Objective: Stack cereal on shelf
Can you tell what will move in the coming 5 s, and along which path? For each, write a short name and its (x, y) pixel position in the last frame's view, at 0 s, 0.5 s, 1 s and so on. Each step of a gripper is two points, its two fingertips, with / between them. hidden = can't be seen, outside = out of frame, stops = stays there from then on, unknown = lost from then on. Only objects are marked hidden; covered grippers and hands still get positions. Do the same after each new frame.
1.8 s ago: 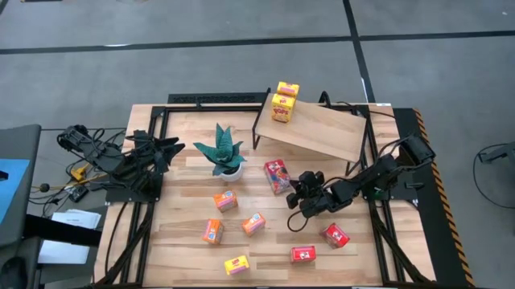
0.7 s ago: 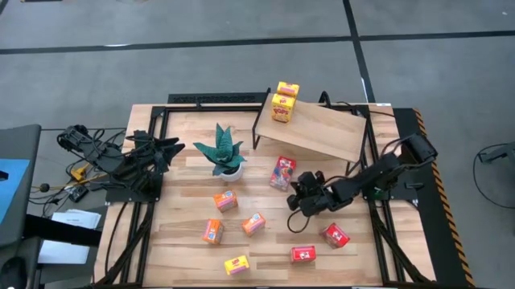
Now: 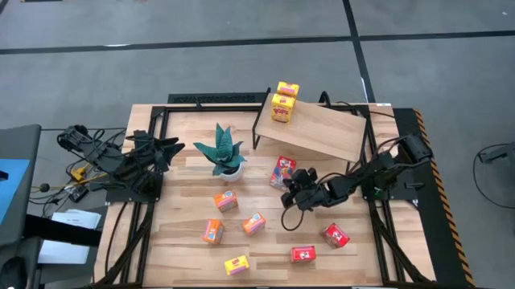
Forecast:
robot's right gripper: (282, 180)/(282, 180) (287, 183)/(288, 183) (291, 185)/(291, 185) (294, 187)/(294, 187) (291, 187)/(292, 186) (289, 178)/(289, 178) (290, 181)/(290, 181) (286, 185)/(286, 185) (286, 183)/(287, 183) (289, 192)/(289, 192) (286, 188)/(286, 188)

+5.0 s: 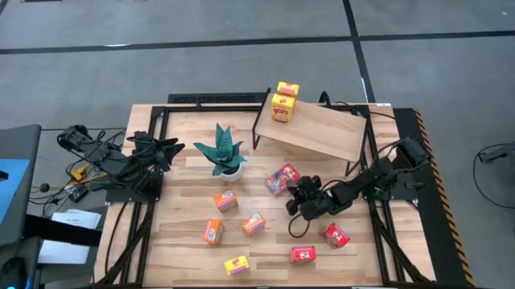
robot's right gripper: (286, 188)/(286, 188) (313, 202)/(313, 200) (355, 222)/(357, 214) (350, 249)/(357, 230) (336, 241)/(349, 224) (332, 240)/(345, 225) (331, 233)/(345, 217) stops

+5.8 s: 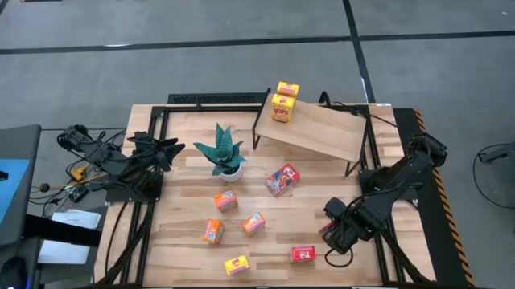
red Froot Loops cereal box: (332, 234) (328, 227) (328, 211) (307, 171) (311, 131) (317, 108) hidden hidden (312, 108) (312, 108) hidden
robot's right gripper: (336, 230)/(343, 222) (335, 227)/(337, 224) (338, 201)/(338, 201) (317, 163)/(317, 162) (321, 112)/(322, 112) (320, 100)/(321, 99) (313, 103)/(313, 102) (312, 104)/(312, 102) (309, 107)/(309, 101) (309, 110)/(310, 98) (308, 97)/(311, 84)

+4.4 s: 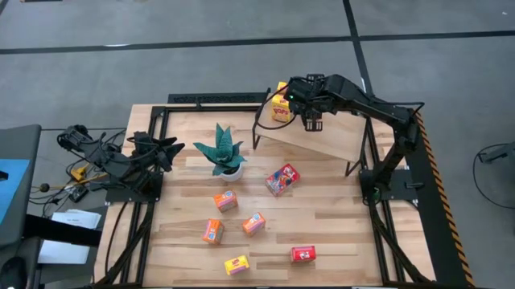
red Froot Loops cereal box: (282, 180) (282, 180) (282, 180) (282, 180) (282, 180) (282, 180) (286, 183) (290, 187) stops
robot's right gripper: (309, 109)/(309, 98) (307, 101)/(310, 87) (316, 106)/(321, 95) (312, 157)/(314, 146) (289, 184)/(286, 170) (281, 184)/(280, 182) (287, 191)/(287, 190) (293, 201)/(293, 199) (308, 191)/(307, 182) (304, 185)/(300, 169) (302, 184)/(295, 169)

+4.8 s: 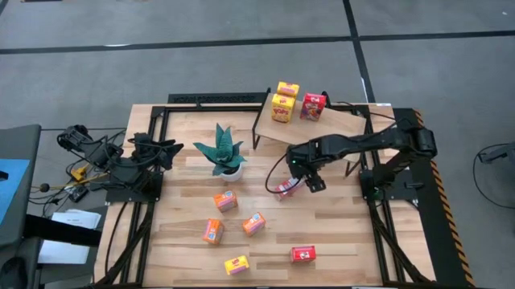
red Froot Loops cereal box: (290, 187) (289, 188) (289, 188) (289, 187) (290, 175) (294, 148) (301, 131) (312, 130) (324, 128) (333, 122) (335, 123)
robot's right gripper: (304, 183)/(299, 168) (302, 190)/(296, 176) (302, 192)/(297, 180) (301, 191)/(299, 186) (311, 171)/(309, 164) (310, 136)/(308, 128) (310, 127)/(306, 121) (318, 125)/(313, 120) (336, 125)/(330, 120) (349, 116)/(343, 110) (349, 120)/(342, 114)

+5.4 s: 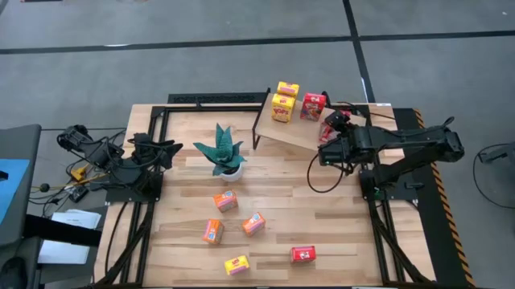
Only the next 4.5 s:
robot's right gripper: (349, 121)/(340, 113) (345, 126)/(337, 118) (344, 126)/(337, 117) (344, 122)/(339, 113) (347, 126)/(350, 113) (358, 118)/(368, 104) (350, 121)/(357, 103) (345, 112)/(351, 95) (342, 108)/(349, 92) (340, 112)/(345, 96)

